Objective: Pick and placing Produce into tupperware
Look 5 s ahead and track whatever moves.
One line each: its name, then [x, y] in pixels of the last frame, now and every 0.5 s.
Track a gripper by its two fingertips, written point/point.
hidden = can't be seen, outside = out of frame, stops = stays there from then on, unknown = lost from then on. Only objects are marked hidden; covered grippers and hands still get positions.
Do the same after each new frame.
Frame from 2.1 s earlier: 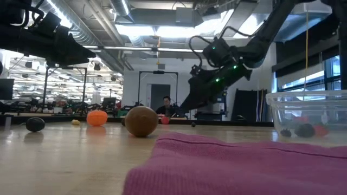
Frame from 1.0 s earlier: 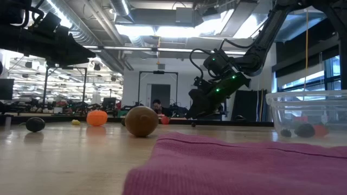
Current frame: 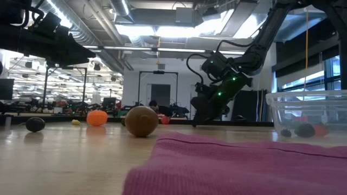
small dark berry: [194, 125] [194, 125] [194, 125] [194, 125] [195, 119] [196, 105] [256, 83] [292, 108] [293, 121] [286, 129] [284, 132]
robot's right gripper: [190, 126]/[197, 125] [190, 125]/[197, 125] [187, 128]/[193, 128] [191, 130]/[193, 130] [191, 130]/[192, 131] [189, 110]/[190, 111] [257, 80]/[258, 83] [292, 116]/[292, 117] [300, 128]/[301, 129] [286, 99]/[287, 106] [237, 32]/[238, 39]

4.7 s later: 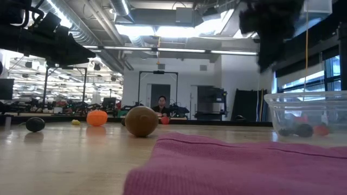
robot's left gripper: [89, 61]/[95, 57] [89, 62]/[95, 56] [89, 61]/[95, 55] [89, 61]/[95, 55] [89, 61]/[95, 55] [89, 61]/[95, 55] [90, 61]/[96, 54] [92, 57]/[97, 45] [98, 48]/[103, 38] [119, 24]/[127, 17] [125, 26]/[133, 19]
robot's right gripper: [257, 66]/[259, 75] [242, 30]/[243, 35] [238, 46]/[239, 48] [240, 60]/[241, 61] stops

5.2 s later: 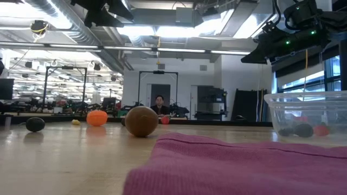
robot's left gripper: [124, 26]/[133, 19] [123, 27]/[135, 17] [118, 45]/[133, 33] [107, 73]/[125, 69] [97, 88]/[117, 89] [94, 101]/[113, 104] [90, 111]/[110, 113] [86, 120]/[106, 122] [89, 120]/[108, 122] [91, 120]/[106, 122] [90, 126]/[103, 129]

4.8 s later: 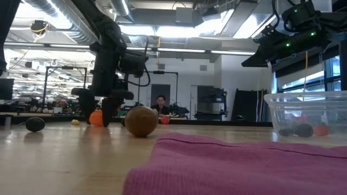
orange toy fruit: [99, 118] [103, 118] [104, 118] [104, 119] [104, 119] [104, 119] [105, 119] [105, 119] [106, 118] [109, 116] [181, 53]
robot's left gripper: [89, 125]/[103, 129] [92, 126]/[103, 129] [92, 126]/[104, 129] [91, 126]/[105, 129] [92, 126]/[107, 129] [94, 126]/[109, 129] [98, 126]/[113, 129] [99, 126]/[113, 129] [100, 126]/[112, 129] [105, 123]/[118, 124] [184, 69]/[193, 59]

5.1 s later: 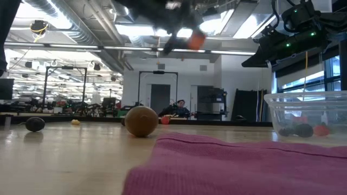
small dark berry: [284, 132] [284, 132] [284, 132] [279, 132] [275, 131] [270, 131] stops
orange toy fruit: [196, 40] [237, 39] [278, 38] [290, 65] [302, 93] [314, 120] [324, 124] [332, 127] stops
clear plastic tupperware: [310, 118] [310, 118] [310, 118] [307, 117] [305, 117] stops
robot's left gripper: [199, 49]/[207, 37] [242, 26]/[250, 12] [284, 47]/[297, 32] [309, 94]/[330, 83] [301, 102]/[322, 91] [302, 101]/[324, 90] [286, 43]/[302, 25] [217, 16]/[221, 2] [164, 48]/[166, 43] [146, 84]/[143, 83] [149, 98]/[145, 101]
robot's right gripper: [242, 67]/[243, 67] [242, 67]/[243, 67] [242, 67]/[243, 67] [244, 73]/[245, 73] [246, 78]/[247, 79] [246, 78]/[247, 79] [247, 79]/[247, 79] [248, 81]/[249, 82] [250, 85]/[250, 85] [253, 89]/[253, 90] [253, 89]/[253, 90]

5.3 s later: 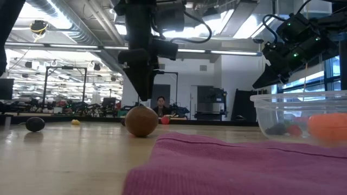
red toy fruit: hidden hidden hidden hidden hidden hidden hidden [192, 57] [227, 69] [263, 81] [284, 88]
robot's left gripper: [150, 98]/[145, 101] [153, 96]/[152, 100] [149, 102]/[147, 106] [141, 118]/[138, 124] [142, 124]/[140, 130] [141, 125]/[140, 129] [141, 125]/[140, 129] [196, 63]/[200, 59] [253, 17]/[260, 8] [286, 78]/[298, 69] [282, 95]/[295, 88]
robot's right gripper: [253, 89]/[253, 90] [253, 89]/[253, 89] [252, 88]/[253, 89] [252, 88]/[253, 89] [252, 88]/[253, 89] [251, 87]/[252, 87] [251, 87]/[252, 87] [249, 83]/[249, 83] stops

